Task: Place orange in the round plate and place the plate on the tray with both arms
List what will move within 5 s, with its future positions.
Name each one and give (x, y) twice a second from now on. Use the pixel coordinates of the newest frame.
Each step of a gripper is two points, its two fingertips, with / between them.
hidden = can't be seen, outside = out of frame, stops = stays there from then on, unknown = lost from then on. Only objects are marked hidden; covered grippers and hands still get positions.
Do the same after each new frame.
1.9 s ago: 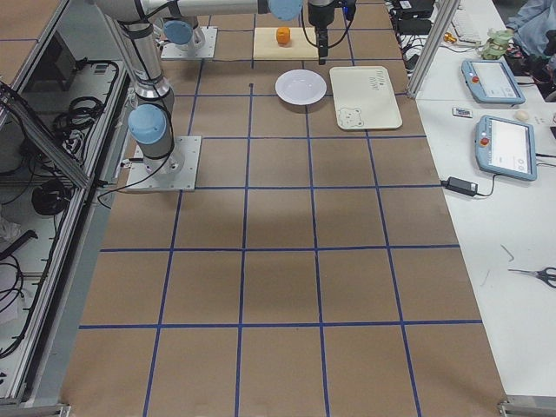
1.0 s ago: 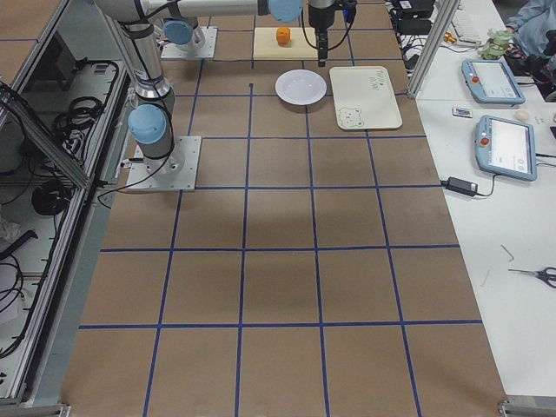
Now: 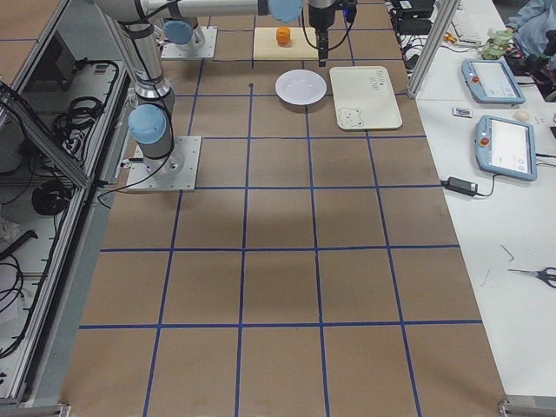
orange: (283, 36) (283, 36) (283, 36) (283, 36) (283, 36) (286, 33) (290, 30) (295, 27) (306, 27) (310, 44) (311, 69)
left gripper: outside outside outside (285, 26)/(284, 19) (285, 34)/(283, 26) (288, 34)/(286, 27) (293, 32)/(289, 25) (298, 31)/(293, 23) (309, 31)/(305, 23) (314, 48)/(308, 41) (316, 72)/(308, 65)

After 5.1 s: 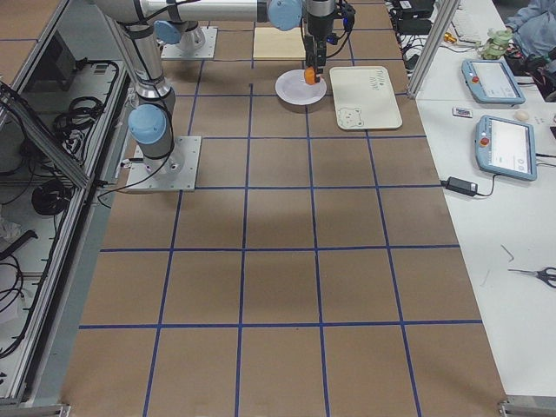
orange: (311, 76) (308, 77) (305, 79) (302, 80) hidden hidden hidden hidden hidden hidden (338, 67)
white round plate: (301, 87) (301, 87) (301, 87) (301, 87) (301, 87) (301, 87) (301, 87) (301, 87) (305, 84) (314, 79) (327, 77)
right gripper: (320, 74)/(320, 68) (318, 80)/(318, 74) (316, 86)/(316, 80) (313, 93)/(314, 86) (306, 102)/(307, 96) (302, 107)/(303, 101) (300, 107)/(301, 102) (299, 106)/(300, 102) (302, 103)/(303, 99) (310, 97)/(311, 94) (322, 95)/(323, 92)

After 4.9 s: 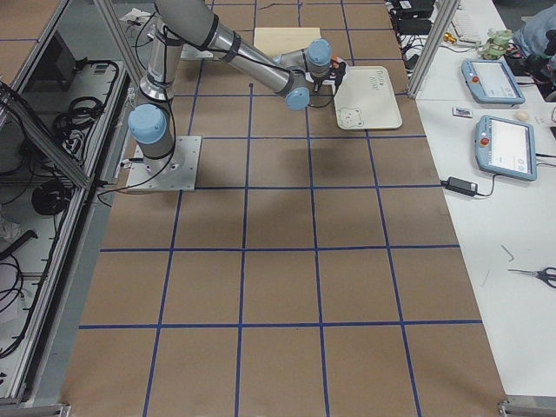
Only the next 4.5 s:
orange: (331, 65) (355, 71) hidden hidden hidden hidden (367, 86) stops
white round plate: (320, 76) (344, 82) (357, 87) (362, 91) stops
right gripper: (315, 93)/(316, 89) (339, 101)/(340, 97) (352, 107)/(354, 103) (358, 113)/(360, 106) (346, 99)/(347, 93) (330, 82)/(331, 76) (314, 65)/(315, 59) (316, 68)/(316, 62) (317, 72)/(317, 65) (318, 75)/(318, 68)

